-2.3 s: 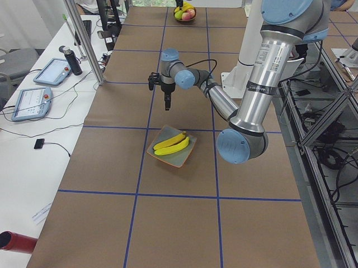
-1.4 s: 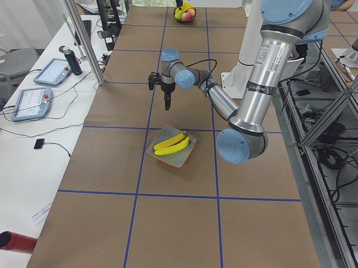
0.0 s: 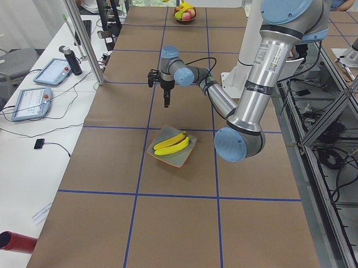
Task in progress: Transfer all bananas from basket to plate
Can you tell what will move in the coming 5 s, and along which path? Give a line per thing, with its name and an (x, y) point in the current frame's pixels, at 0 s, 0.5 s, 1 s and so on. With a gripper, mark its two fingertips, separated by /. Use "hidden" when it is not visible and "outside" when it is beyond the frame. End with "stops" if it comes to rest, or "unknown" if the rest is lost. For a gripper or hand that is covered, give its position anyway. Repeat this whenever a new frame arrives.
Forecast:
yellow banana: (169, 1) (167, 9) (164, 18) (163, 28) (161, 38) (161, 46) (162, 47) (163, 47) stops
robot's left gripper: (166, 107)/(166, 96) (162, 97)/(162, 85) (163, 81)/(163, 69) (167, 67)/(169, 54) (170, 57)/(173, 44) (171, 54)/(175, 41) (173, 53)/(176, 40) (174, 53)/(178, 40) (174, 52)/(178, 40) (175, 51)/(178, 40) (175, 49)/(176, 43)
robot's right gripper: outside (161, 5)/(162, 4) (156, 18)/(157, 17) (153, 31)/(154, 30) (154, 40)/(155, 40) (157, 45)/(158, 45) (158, 46)/(159, 46) (159, 46)/(160, 46) (161, 46)/(161, 46) stops

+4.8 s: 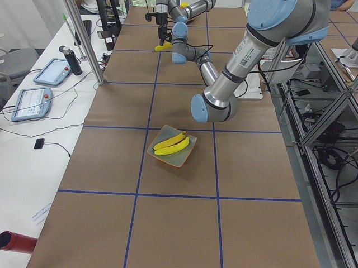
yellow banana: (166, 46) (165, 50) (164, 56) (159, 80) (156, 104) (157, 130) (163, 143) (168, 149) (170, 149) stops
robot's left gripper: (175, 49)/(177, 43) (175, 49)/(176, 43) (172, 58)/(173, 52) (166, 82)/(166, 76) (161, 109)/(162, 104) (165, 134)/(166, 131) (171, 150)/(173, 147) (175, 150)/(178, 147) (177, 151)/(179, 148) (179, 151)/(182, 148) (177, 147)/(182, 141)
robot's right gripper: (162, 46)/(163, 46) (162, 44)/(163, 45) (159, 34)/(161, 36) (157, 31)/(159, 32) stops

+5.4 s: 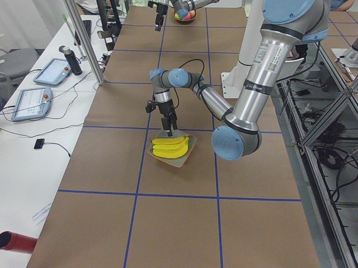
robot's left gripper: (171, 136)/(176, 130) (164, 113)/(169, 106) (165, 102)/(169, 93) (166, 101)/(169, 92) (168, 101)/(171, 92) stops
robot's right gripper: (156, 30)/(159, 31) (157, 24)/(160, 24) (169, 12)/(171, 10) (179, 5)/(179, 1) (190, 6)/(187, 1) (195, 6)/(190, 1) (195, 5)/(190, 0) (194, 6)/(189, 2) (193, 7)/(187, 4) stops

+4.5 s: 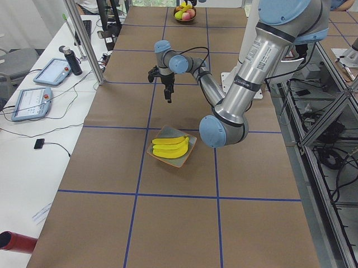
yellow banana: (186, 8) (184, 8) (183, 8) (179, 6) (172, 2) (166, 9) (161, 22) (164, 37) (168, 49) stops
robot's left gripper: (170, 103)/(172, 93) (169, 103)/(172, 94) (169, 103)/(172, 94) (169, 103)/(172, 94) (168, 103)/(170, 93) (163, 100)/(165, 89) (158, 91)/(159, 79) (157, 77)/(159, 64) (161, 65)/(164, 52) (165, 58)/(168, 45) (167, 55)/(169, 41)
robot's right gripper: (193, 7)/(187, 4) (192, 7)/(187, 5) (190, 7)/(187, 6) (187, 4)/(184, 2) outside (173, 4)/(171, 2) (167, 19)/(165, 18) (170, 40)/(169, 39) (175, 47)/(174, 47) (178, 49)/(176, 50) (180, 50)/(178, 51)

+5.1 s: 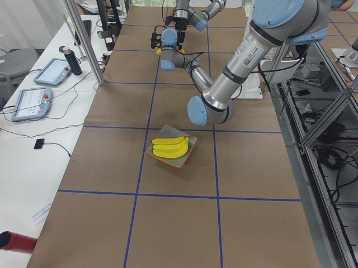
yellow banana: (171, 51) (170, 50) (169, 50) (168, 51) (167, 55) (166, 63) (167, 82) (168, 100) (170, 115) (169, 122) (168, 127)
robot's left gripper: (167, 55)/(169, 41) (169, 55)/(171, 42) (170, 55)/(171, 42) (170, 53)/(171, 45) (170, 53)/(171, 46) (166, 66)/(166, 60) (165, 85)/(165, 80) (170, 108)/(170, 105) (172, 122)/(173, 120) (170, 129)/(170, 129) (169, 132)/(169, 131)
robot's right gripper: (180, 50)/(178, 50) (178, 49)/(176, 50) (179, 50)/(177, 51) (179, 49)/(177, 50) (184, 42)/(179, 45) (179, 37)/(176, 39) (172, 37)/(170, 37) (169, 35)/(168, 35) stops

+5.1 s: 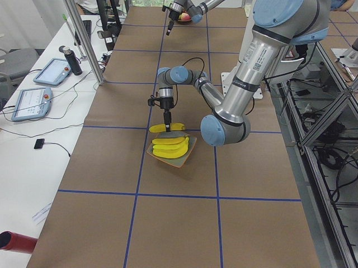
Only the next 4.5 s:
yellow banana: (167, 128) (163, 133) stops
robot's left gripper: (168, 132)/(169, 132) (167, 130)/(169, 130) (163, 125)/(166, 123) (160, 112)/(164, 107) (150, 114)/(155, 104) (136, 133)/(141, 120) (134, 149)/(140, 134) (137, 158)/(143, 142) (138, 163)/(144, 147) (138, 162)/(144, 146)
robot's right gripper: (167, 35)/(167, 34) (167, 34)/(167, 33) (166, 33)/(166, 32) (164, 26)/(164, 25) (161, 19)/(161, 16) (165, 12)/(165, 7) (170, 9)/(170, 5) (170, 9)/(170, 5) (170, 9)/(170, 5) (173, 8)/(173, 4)

